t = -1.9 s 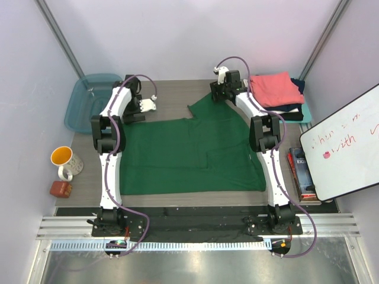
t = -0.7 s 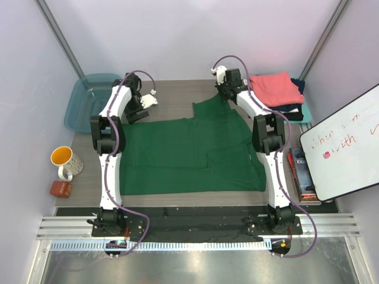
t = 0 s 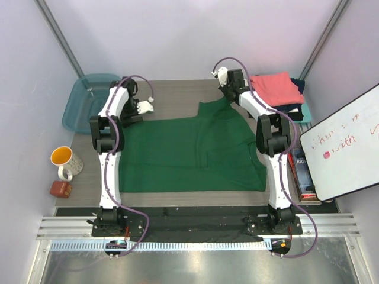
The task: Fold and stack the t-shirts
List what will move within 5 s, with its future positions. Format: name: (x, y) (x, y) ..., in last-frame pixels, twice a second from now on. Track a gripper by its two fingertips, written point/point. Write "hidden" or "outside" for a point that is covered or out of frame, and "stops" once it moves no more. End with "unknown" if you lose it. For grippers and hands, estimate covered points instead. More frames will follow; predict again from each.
dark green t-shirt: (193, 151) (193, 149) (192, 147) (191, 146) (190, 153) (189, 159) (189, 162) stops
robot's left gripper: (122, 117)/(124, 128) (124, 123)/(124, 123) (126, 120)/(126, 120) (126, 116)/(126, 116) (122, 127)/(122, 127) (117, 131)/(117, 131) (116, 142)/(116, 142) (115, 144)/(115, 144) (113, 144)/(112, 150) (114, 138)/(114, 146) (120, 136)/(120, 144)
robot's right gripper: (231, 94)/(231, 94) (232, 90)/(232, 90) (232, 92)/(232, 92) (232, 92)/(232, 92) (238, 114)/(238, 114) (245, 137)/(245, 137) (246, 149)/(246, 149) (245, 156)/(245, 156) (246, 168)/(243, 159) (244, 167)/(242, 159) (225, 152)/(224, 144)

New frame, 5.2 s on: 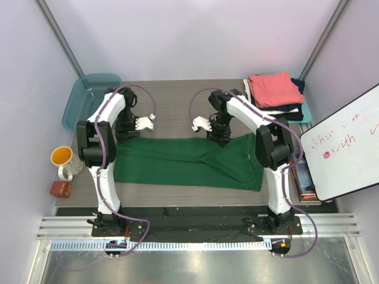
robot's left gripper: (121, 136)/(120, 144) (121, 136)/(120, 144) (121, 140)/(120, 147) (121, 140)/(120, 147) (121, 143)/(120, 150) (121, 144)/(120, 151) (120, 150)/(120, 150) (121, 135)/(121, 135) (116, 147)/(116, 147) (118, 154)/(118, 154) (121, 157)/(121, 157)
robot's right gripper: (221, 148)/(220, 140) (216, 151)/(214, 145) (214, 152)/(211, 147) (215, 155)/(212, 151) (217, 154)/(216, 153) (217, 154)/(217, 153) (217, 154)/(217, 153) (218, 152)/(218, 152) (219, 152)/(218, 152) (219, 152)/(219, 152) (218, 155)/(218, 155)

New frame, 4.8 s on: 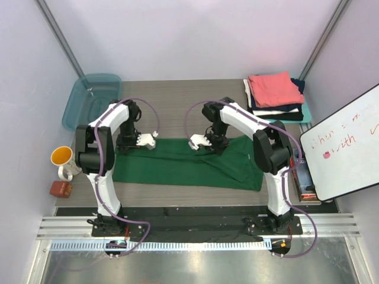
dark green t-shirt: (189, 162) (189, 162) (189, 162) (189, 162) (189, 162) (189, 162) (189, 157) (189, 149) (187, 142) (187, 138) (187, 138)
robot's left gripper: (121, 155)/(121, 155) (123, 157)/(123, 157) (131, 160)/(131, 160) (124, 162)/(123, 167) (121, 142)/(121, 142) (124, 148)/(124, 148) (123, 145)/(123, 145) (118, 136)/(118, 136) (123, 129)/(124, 131) (136, 125)/(136, 125) (138, 133)/(138, 133)
robot's right gripper: (219, 155)/(219, 155) (211, 159)/(211, 159) (205, 169)/(205, 169) (216, 184)/(203, 170) (234, 146)/(234, 146) (242, 143)/(242, 143) (243, 141)/(243, 141) (241, 121)/(241, 121) (242, 119)/(244, 114) (223, 131)/(223, 131) (217, 133)/(217, 133)

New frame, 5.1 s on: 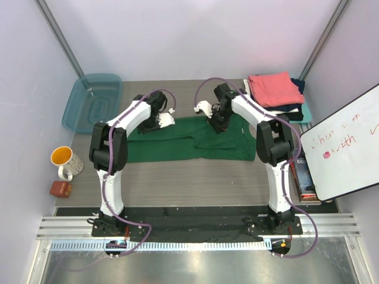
robot's left gripper: (138, 133)/(138, 133) (139, 130)/(139, 130) (140, 129)/(140, 129) (141, 128)/(141, 128) (141, 127)/(141, 127) (145, 118)/(145, 118) (150, 117)/(150, 117) (157, 117)/(157, 117) (167, 112)/(168, 113) (176, 111)/(176, 118) (178, 110)/(177, 117)
robot's right gripper: (217, 133)/(217, 133) (212, 139)/(212, 139) (214, 152)/(214, 152) (216, 142)/(216, 142) (233, 124)/(233, 124) (229, 107)/(229, 106) (239, 109)/(245, 106) (242, 108)/(247, 107) (242, 115)/(246, 115) stops

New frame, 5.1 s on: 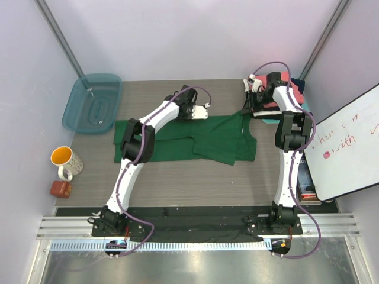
robot's left gripper: (178, 111)/(178, 118) (190, 115)/(190, 115) (192, 122)/(192, 122) (191, 119)/(191, 119) (190, 119)/(190, 119) (189, 119)/(189, 119) (188, 120)/(188, 120) (189, 119)/(189, 119) (187, 122)/(187, 122) (181, 123)/(181, 123) (163, 116)/(163, 116)
robot's right gripper: (241, 114)/(243, 114) (239, 114)/(239, 114) (239, 114)/(239, 114) (241, 119)/(241, 119) (245, 114)/(245, 114) (249, 124)/(250, 124) (253, 120)/(255, 119) (239, 116)/(239, 116) (244, 121)/(244, 121) (243, 116)/(243, 116) (234, 99)/(234, 99)

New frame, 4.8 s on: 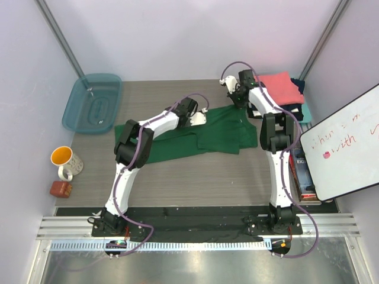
dark green t-shirt: (189, 134) (189, 129) (189, 127) (189, 127) (189, 127) (190, 128) (194, 133) (198, 141) (198, 146) (193, 143) (193, 140)
robot's left gripper: (172, 120)/(172, 120) (158, 113)/(158, 113) (154, 100)/(154, 100) (143, 115)/(143, 115) (140, 130)/(140, 130) (139, 140)/(139, 140) (157, 154)/(157, 154) (169, 173)/(169, 173) (170, 180)/(170, 180) (172, 180)/(172, 180) (180, 175)/(180, 175)
robot's right gripper: (237, 107)/(237, 107) (232, 90)/(232, 90) (235, 80)/(235, 80) (217, 115)/(217, 115) (218, 119)/(218, 119) (221, 108)/(221, 108) (226, 101)/(226, 101) (227, 109)/(227, 109) (221, 105)/(221, 105) (202, 92)/(202, 92) (219, 74)/(219, 74)

